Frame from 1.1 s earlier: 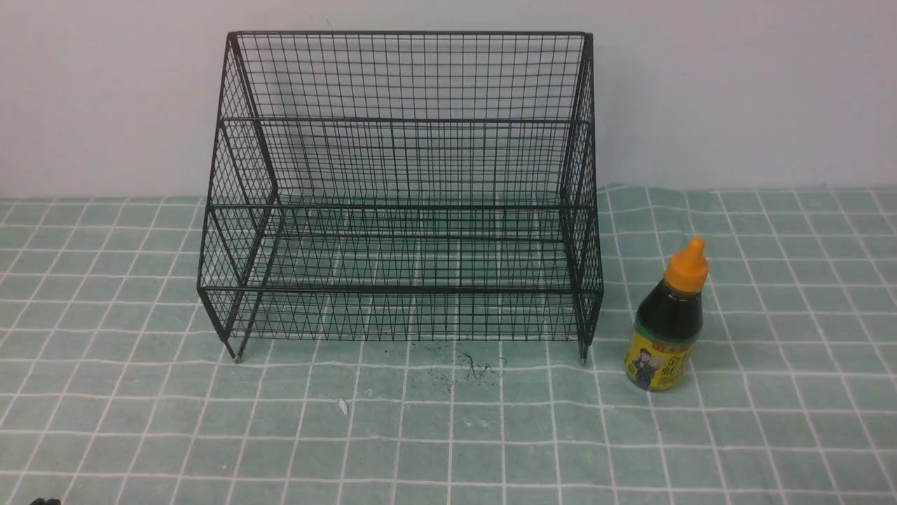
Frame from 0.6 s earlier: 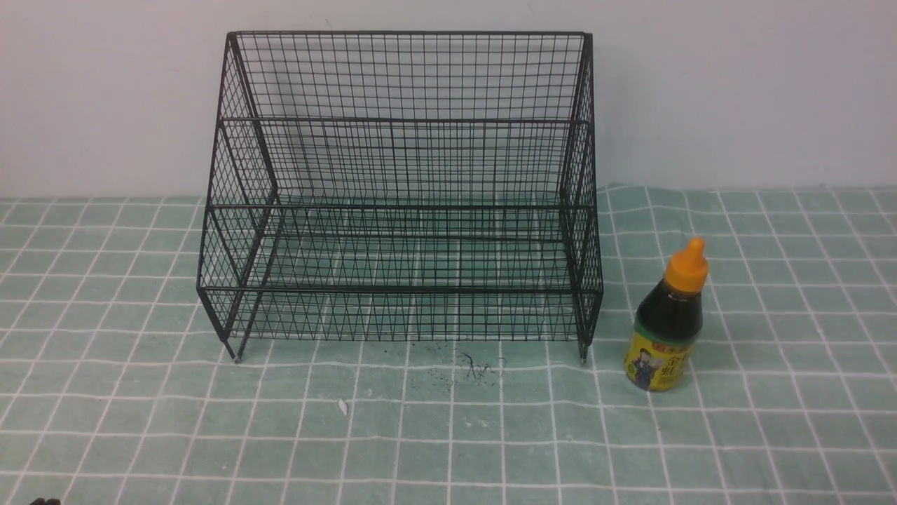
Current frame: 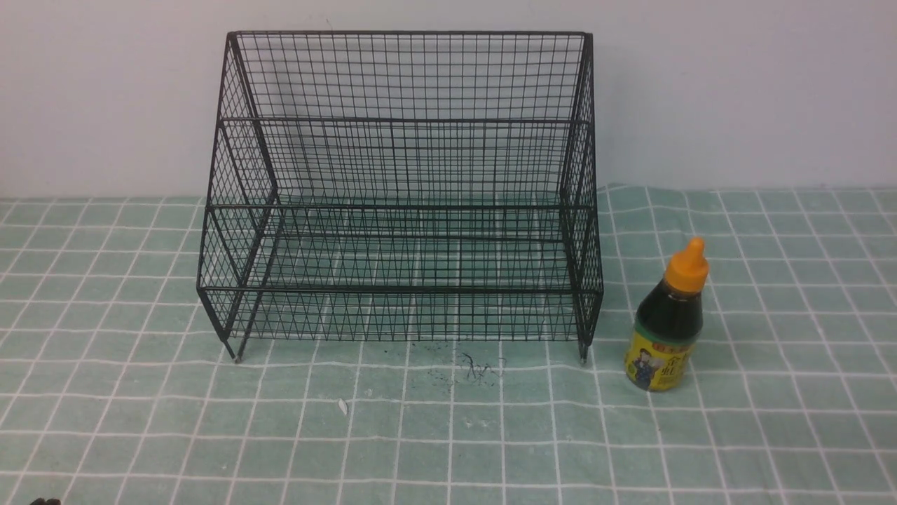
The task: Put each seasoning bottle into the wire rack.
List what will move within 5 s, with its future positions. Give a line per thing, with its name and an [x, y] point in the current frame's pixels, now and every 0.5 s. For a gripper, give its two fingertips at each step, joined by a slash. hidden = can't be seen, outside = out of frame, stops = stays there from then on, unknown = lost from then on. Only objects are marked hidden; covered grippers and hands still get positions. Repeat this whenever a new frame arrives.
dark sauce bottle with orange cap and yellow label: [669, 320] [669, 320] [669, 320] [669, 320] [669, 320] [689, 292] [644, 243] [527, 218] [506, 228] [509, 254] [510, 254]
robot's right gripper: outside outside outside [719, 273]/[769, 263] [649, 283]/[719, 267] [686, 297]/[722, 285] [646, 177]/[685, 166] [501, 148]/[536, 136] [481, 191]/[512, 179] [481, 202]/[523, 187] outside

